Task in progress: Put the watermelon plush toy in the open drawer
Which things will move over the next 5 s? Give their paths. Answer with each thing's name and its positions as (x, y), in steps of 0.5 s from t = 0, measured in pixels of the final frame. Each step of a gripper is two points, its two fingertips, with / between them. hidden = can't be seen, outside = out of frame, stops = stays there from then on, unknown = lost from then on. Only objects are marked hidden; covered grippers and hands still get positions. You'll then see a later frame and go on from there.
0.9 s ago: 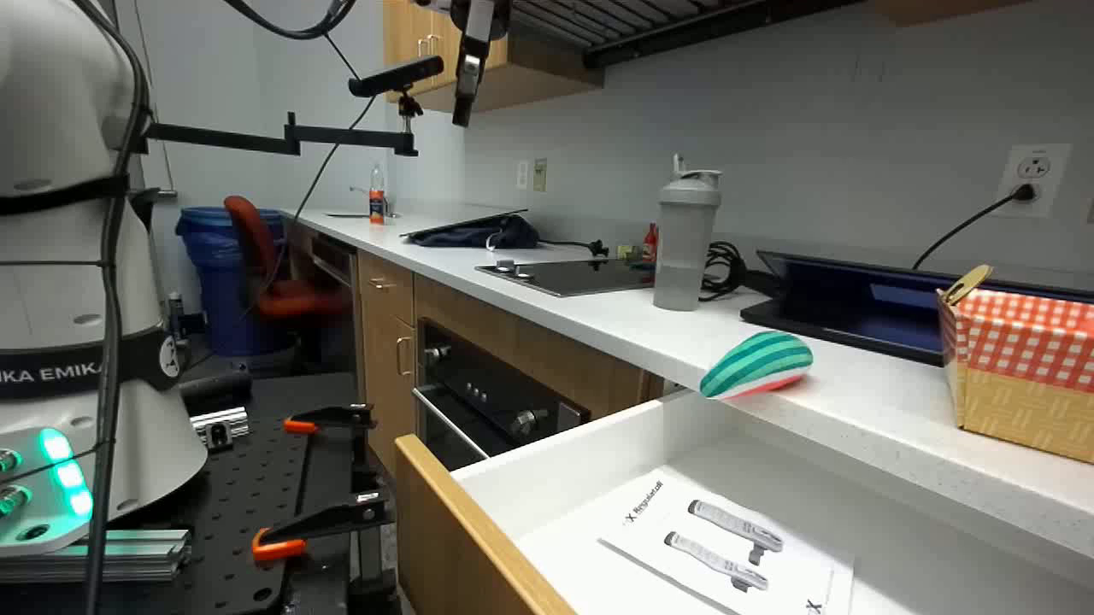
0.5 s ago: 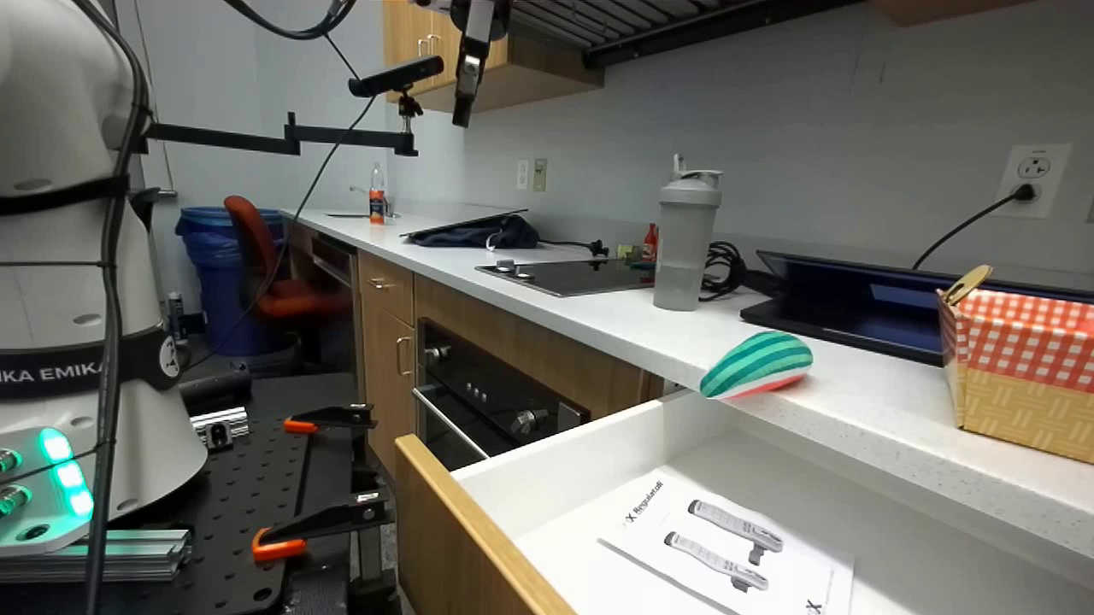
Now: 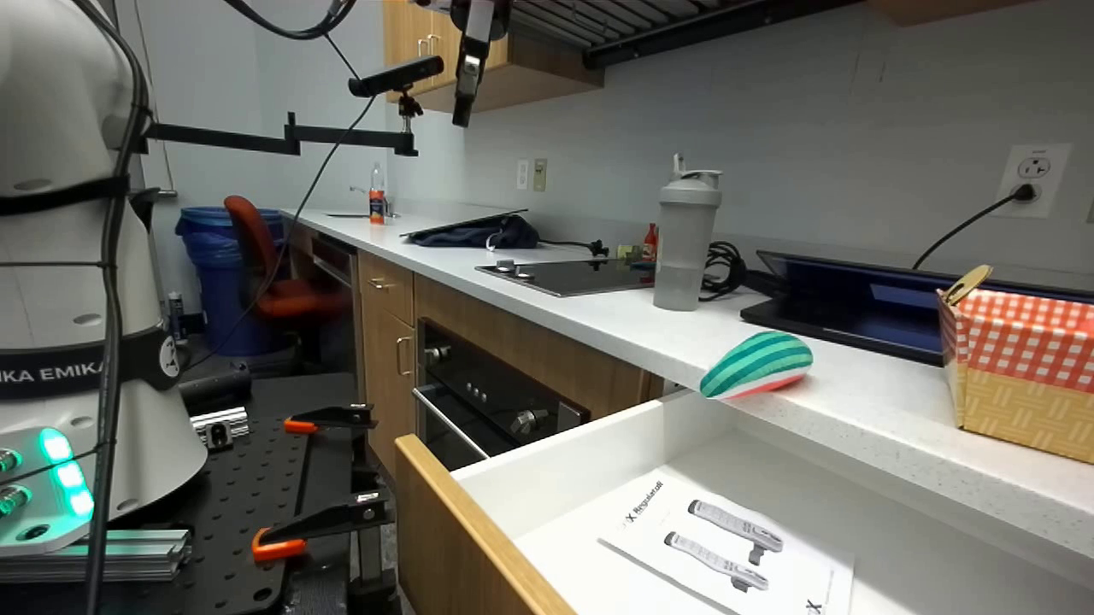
gripper: (467, 95)/(462, 123) (467, 95)/(462, 123) (472, 108)/(466, 134) (512, 145)/(502, 169) (546, 186)/(534, 205) (594, 217)/(579, 233) (642, 229)/(623, 243) (671, 265)/(650, 277) (702, 289)/(681, 298) (722, 300)/(713, 303) (754, 316)/(753, 316)

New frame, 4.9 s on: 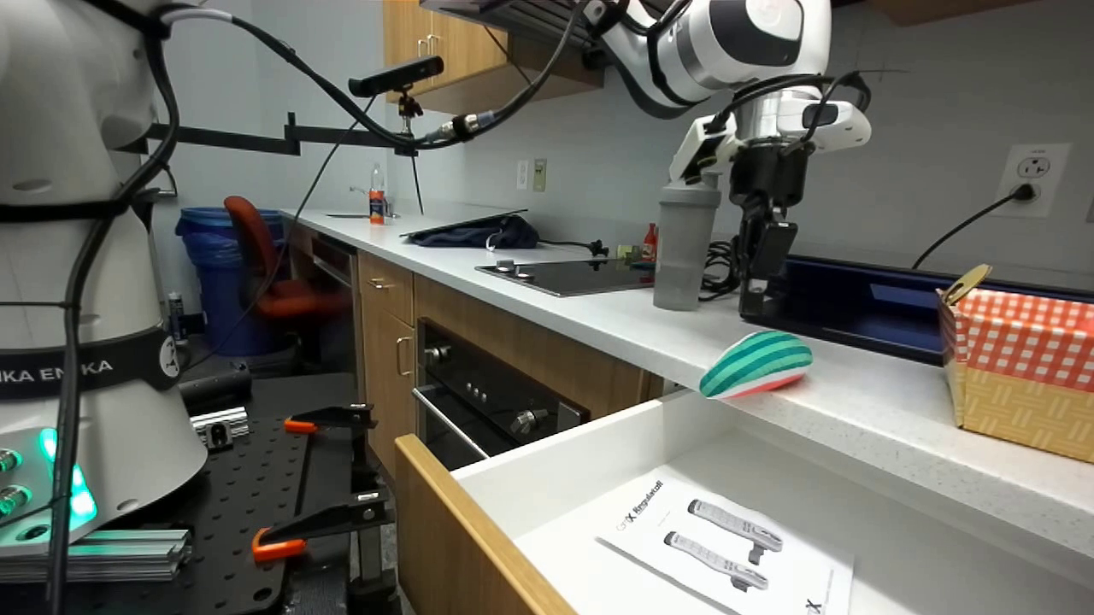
watermelon plush toy: (757, 366) (757, 366) (761, 366) (740, 450) (718, 534) (681, 560) (642, 567) (630, 570) stops
gripper: (751, 314)/(751, 314) (759, 335)/(759, 335) (755, 362)/(755, 362) (745, 368)/(745, 367) (713, 330)/(712, 330) (640, 274)/(639, 274) (620, 258)/(620, 258) (626, 250)/(607, 247) (632, 228)/(584, 225) (619, 211)/(566, 210) (614, 199)/(562, 200)

